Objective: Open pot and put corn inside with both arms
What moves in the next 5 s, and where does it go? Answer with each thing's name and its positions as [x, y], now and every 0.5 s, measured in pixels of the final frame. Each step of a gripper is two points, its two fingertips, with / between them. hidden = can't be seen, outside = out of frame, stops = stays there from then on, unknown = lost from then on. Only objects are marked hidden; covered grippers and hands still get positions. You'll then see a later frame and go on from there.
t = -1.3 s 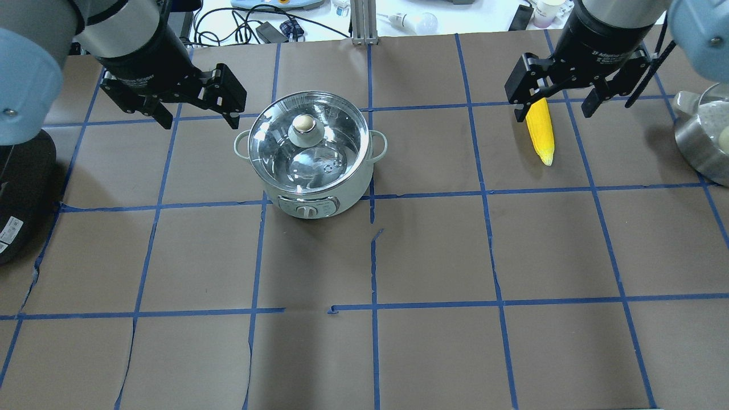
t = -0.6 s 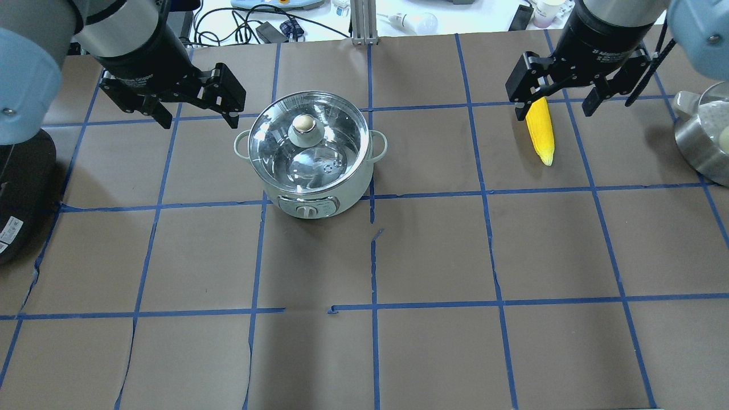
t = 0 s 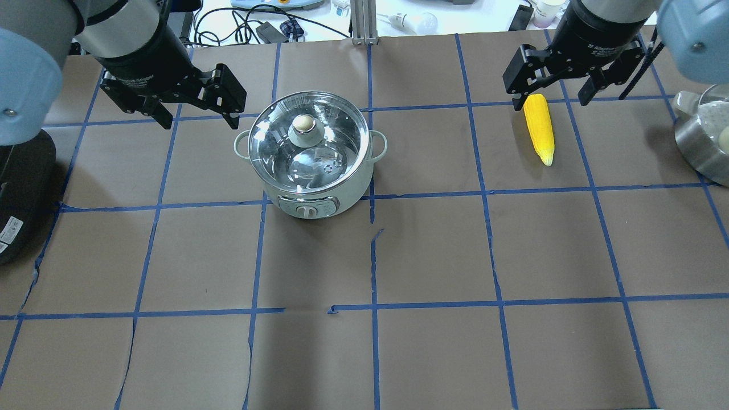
glass pot lid: [309, 141] [309, 141] [309, 141] [309, 141] [309, 141] [309, 141] [309, 141] [309, 141] [308, 139] [289, 137] [228, 142]
yellow corn cob: [540, 129] [540, 129] [540, 129] [540, 129] [540, 129] [540, 129] [540, 129] [540, 129] [542, 123] [525, 112] [449, 112]
robot's left gripper: [174, 125]/[235, 124] [173, 124]/[234, 123] [173, 124]/[234, 123] [172, 120]/[234, 119] [211, 116]/[264, 110] [265, 108]/[312, 102] [278, 120]/[322, 116] [281, 127]/[323, 124] [290, 130]/[318, 127] [286, 114]/[311, 111] [213, 101]/[238, 99]
robot's right gripper: [517, 106]/[578, 101] [517, 105]/[577, 100] [518, 105]/[578, 100] [519, 109]/[578, 105] [540, 121]/[592, 122] [533, 116]/[577, 111] [528, 123]/[569, 119] [521, 136]/[559, 134] [528, 139]/[550, 138] [538, 115]/[555, 113] [485, 91]/[501, 90]

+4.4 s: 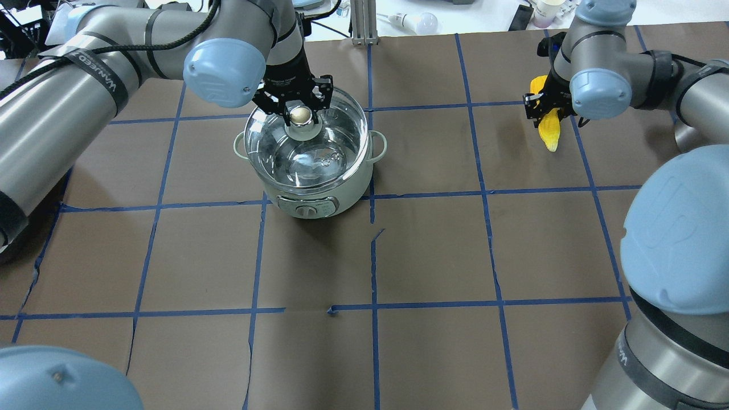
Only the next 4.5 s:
glass pot lid: [306, 136] [245, 140] [184, 145] [151, 158] [151, 180] [156, 193] stops
yellow corn cob: [547, 113] [470, 112] [394, 111] [345, 121] [327, 144] [318, 154] stops
robot's left gripper: [290, 123]/[314, 120] [240, 101]/[265, 98] [152, 113]/[176, 113] [132, 153]/[153, 154] [131, 176]/[152, 177] [140, 183]/[161, 184] [129, 177]/[166, 179] [126, 142]/[169, 146] [144, 111]/[199, 113] [157, 127]/[218, 128]
robot's right gripper: [536, 125]/[553, 124] [512, 96]/[530, 94] [401, 92]/[416, 91] [322, 138]/[337, 137] [299, 157]/[333, 153] [303, 129]/[348, 126] [393, 89]/[442, 88] [454, 112]/[507, 112] [488, 111]/[546, 115] [493, 111]/[554, 117]

